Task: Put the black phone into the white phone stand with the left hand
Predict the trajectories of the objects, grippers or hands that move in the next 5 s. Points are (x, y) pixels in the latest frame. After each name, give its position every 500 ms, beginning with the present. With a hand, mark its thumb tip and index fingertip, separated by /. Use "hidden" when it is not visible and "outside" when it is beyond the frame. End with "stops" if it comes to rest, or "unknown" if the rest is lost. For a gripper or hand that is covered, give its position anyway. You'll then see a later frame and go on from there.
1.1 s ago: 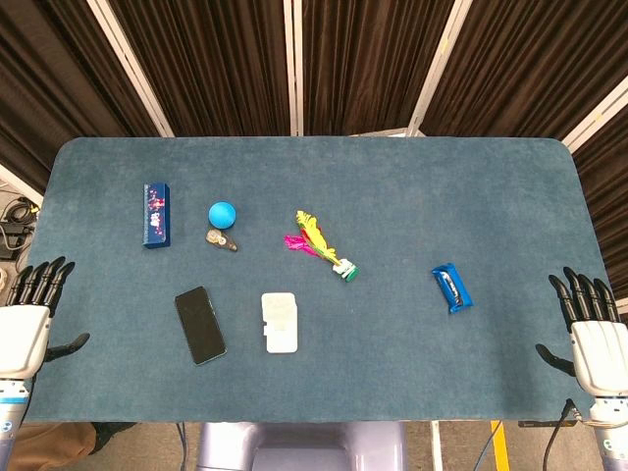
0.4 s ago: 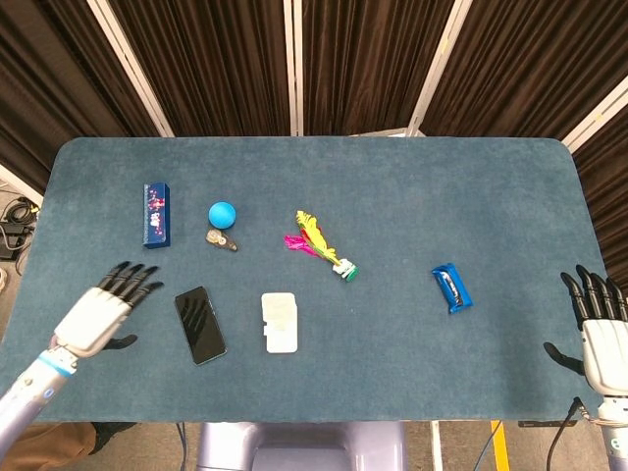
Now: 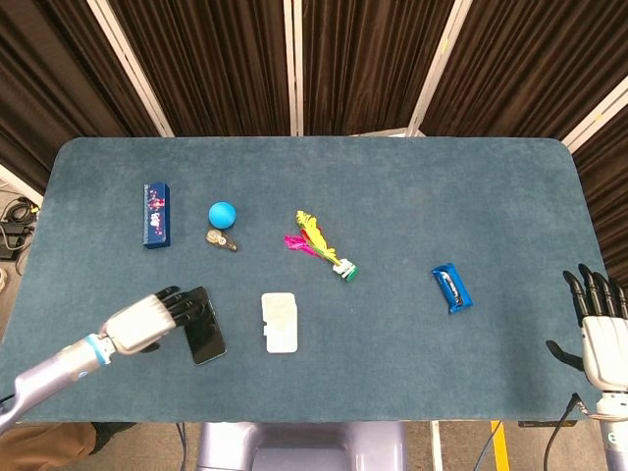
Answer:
black phone: (200, 325) (200, 325) (200, 325) (199, 321) (208, 305) (243, 287) (275, 287) (278, 291) (276, 294) stops
left hand: (159, 345)/(203, 311) (182, 343)/(223, 325) (188, 340)/(228, 325) (187, 333)/(226, 322) (193, 315)/(230, 302) (223, 296)/(256, 279) (252, 299)/(286, 280) (257, 302)/(290, 283) (256, 306)/(288, 285) (256, 308)/(291, 287) (255, 308)/(297, 286)
right hand: (547, 341)/(564, 272) (551, 340)/(571, 270) (552, 340)/(571, 270) (551, 341)/(570, 271) (550, 342)/(570, 271) (554, 342)/(576, 271) (559, 342)/(583, 271) (561, 342)/(587, 271) stops

